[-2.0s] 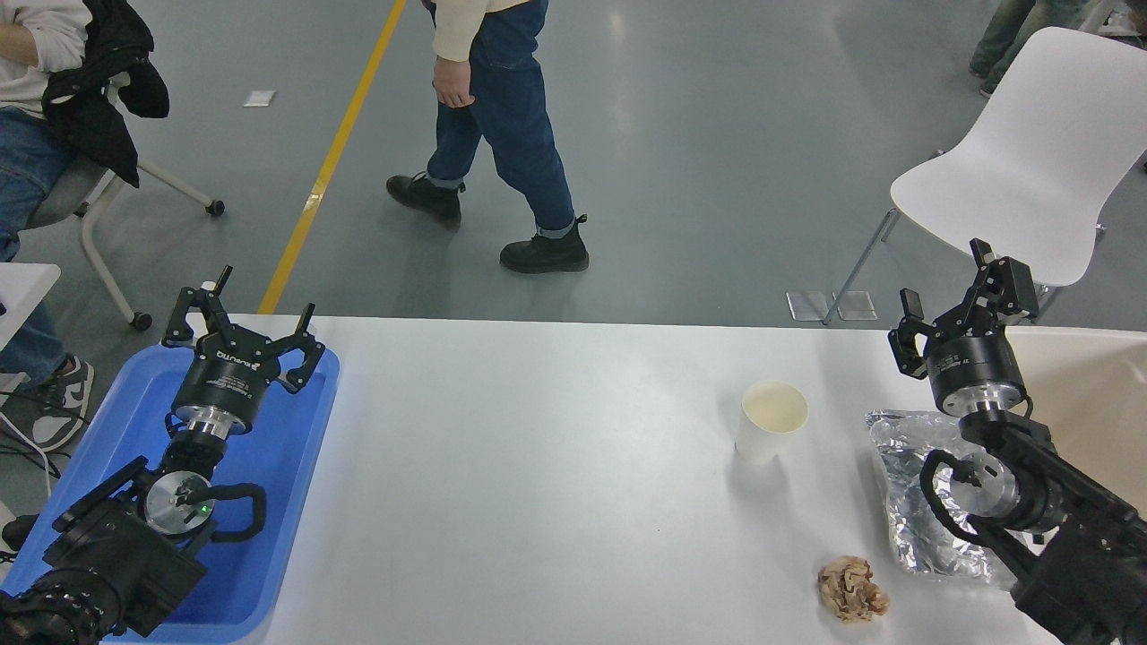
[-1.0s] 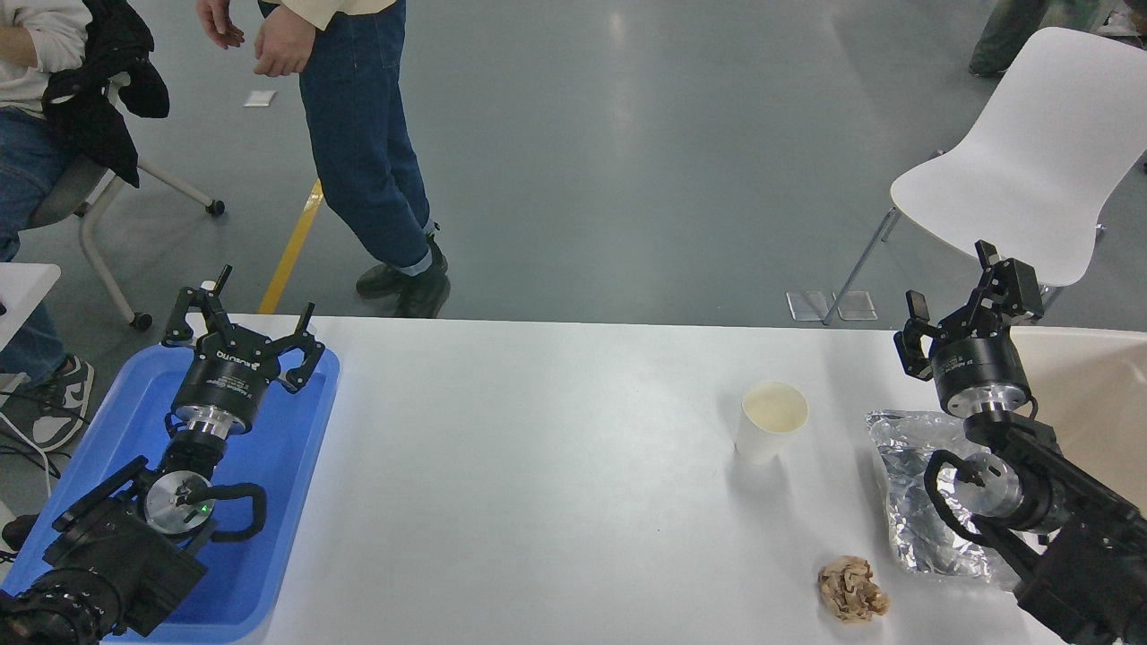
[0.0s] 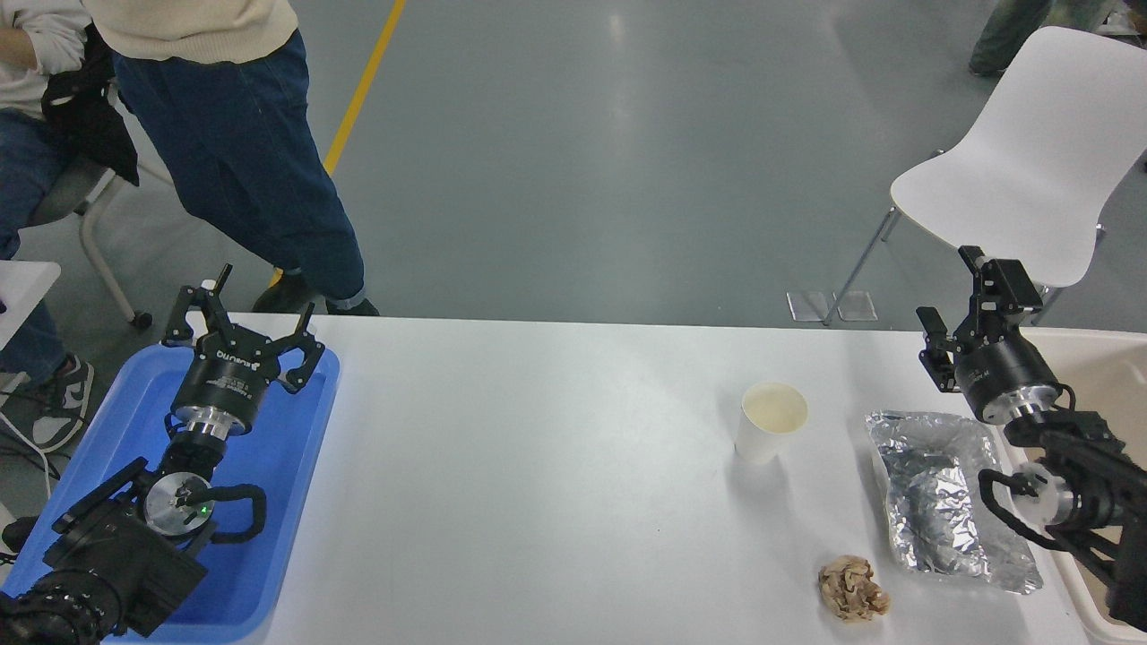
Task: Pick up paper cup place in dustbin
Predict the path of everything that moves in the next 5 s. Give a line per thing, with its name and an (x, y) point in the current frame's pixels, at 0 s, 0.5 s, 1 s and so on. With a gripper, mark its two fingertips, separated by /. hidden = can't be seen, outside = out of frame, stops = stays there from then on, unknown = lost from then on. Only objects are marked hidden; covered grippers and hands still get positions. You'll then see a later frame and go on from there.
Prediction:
robot's right gripper: (960, 252)/(923, 308) (930, 273)/(945, 325) (886, 322)/(935, 361) (895, 351)/(977, 367) (839, 291)/(934, 279) (794, 304)/(886, 284) (789, 351)/(876, 334) (774, 353)/(848, 342) (778, 382)/(847, 374) (762, 386)/(828, 381) (772, 401)/(830, 396)

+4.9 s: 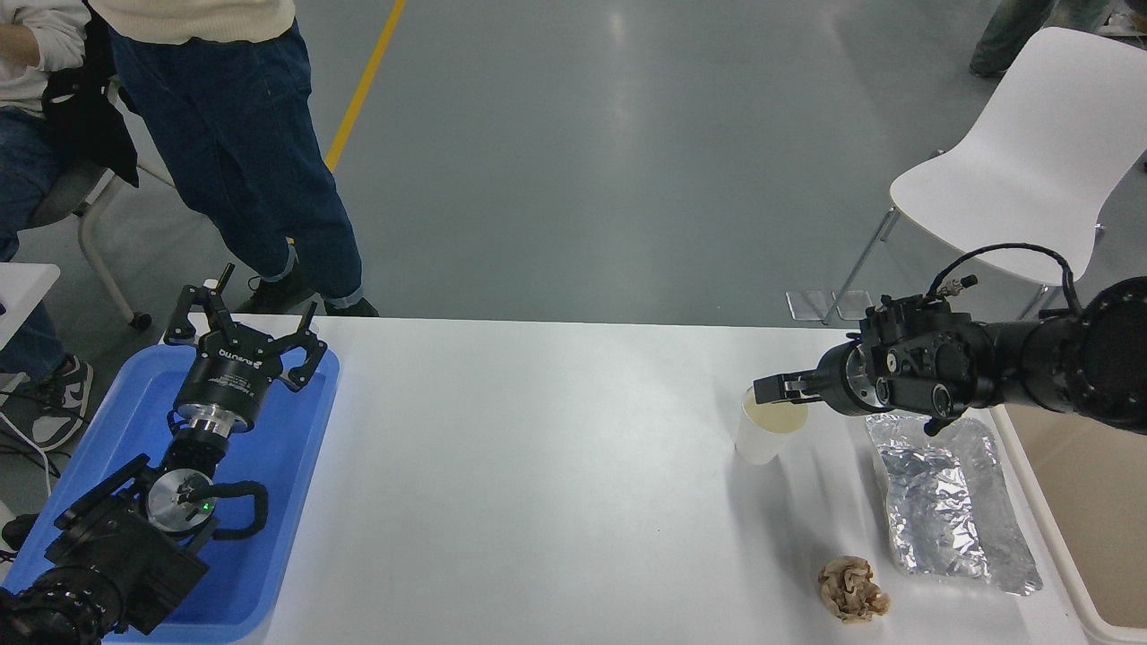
white paper cup: (769, 421) (769, 421) (767, 419) (782, 421) (828, 367) (882, 313) (995, 291) hidden hidden hidden hidden
robot's right gripper: (769, 397)/(833, 391) (791, 413)/(803, 412) (797, 414)/(797, 414) (813, 417)/(813, 417) (849, 392)/(849, 392) (933, 290)/(933, 290) (1023, 277)/(1023, 277) outside outside outside outside

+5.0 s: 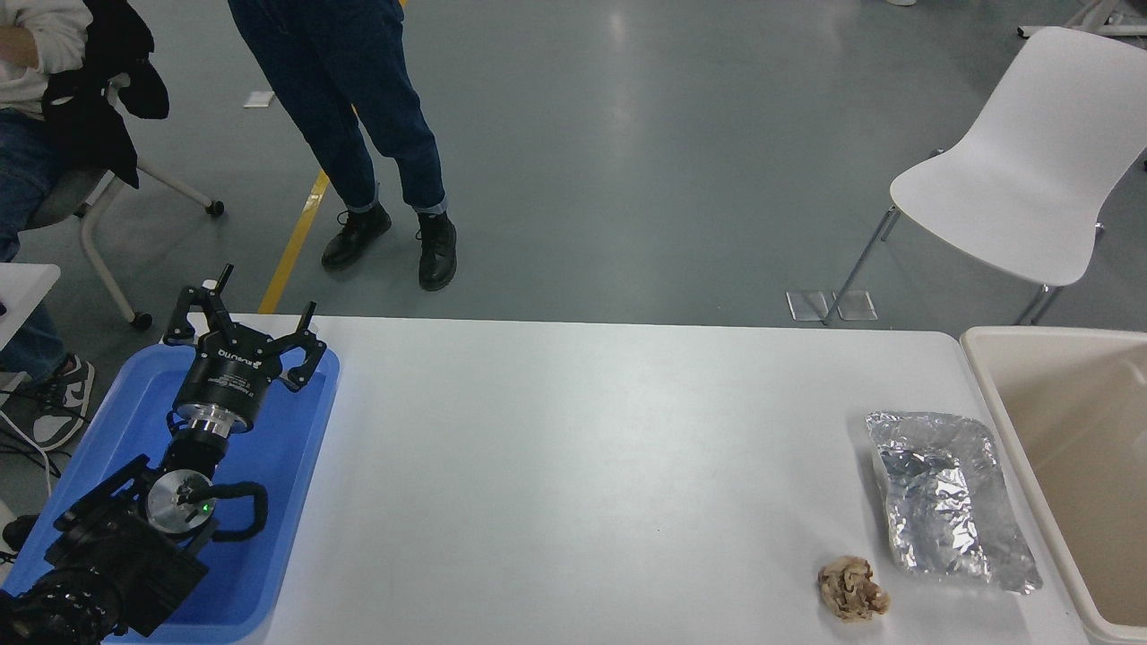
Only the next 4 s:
robot's right gripper: outside outside outside outside (1139, 429)/outside (1044, 427)/(1124, 475) (943, 417)/(1031, 449) (862, 354)/(954, 359) (837, 276)/(934, 273)

